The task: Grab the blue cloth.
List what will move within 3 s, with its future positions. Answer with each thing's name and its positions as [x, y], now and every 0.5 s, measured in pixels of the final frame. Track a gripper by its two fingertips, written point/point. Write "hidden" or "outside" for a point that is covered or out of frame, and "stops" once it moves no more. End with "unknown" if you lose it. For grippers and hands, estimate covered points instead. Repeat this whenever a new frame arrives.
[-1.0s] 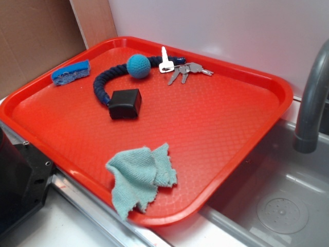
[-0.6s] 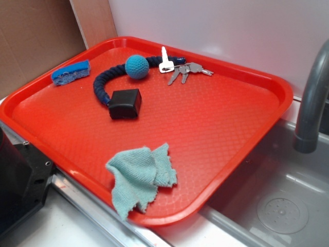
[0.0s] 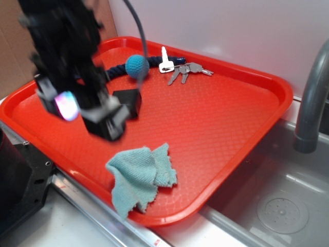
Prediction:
light blue cloth: [141, 178] [141, 178] [142, 179] [145, 180] [148, 180] [118, 119] [87, 58]
robot's right gripper: [72, 118]/[106, 132] [94, 149]/[127, 169] [99, 158]/[132, 179] [127, 184]/[160, 209] [128, 179]/[150, 196] [146, 132]/[156, 139] [74, 52]/[85, 57]

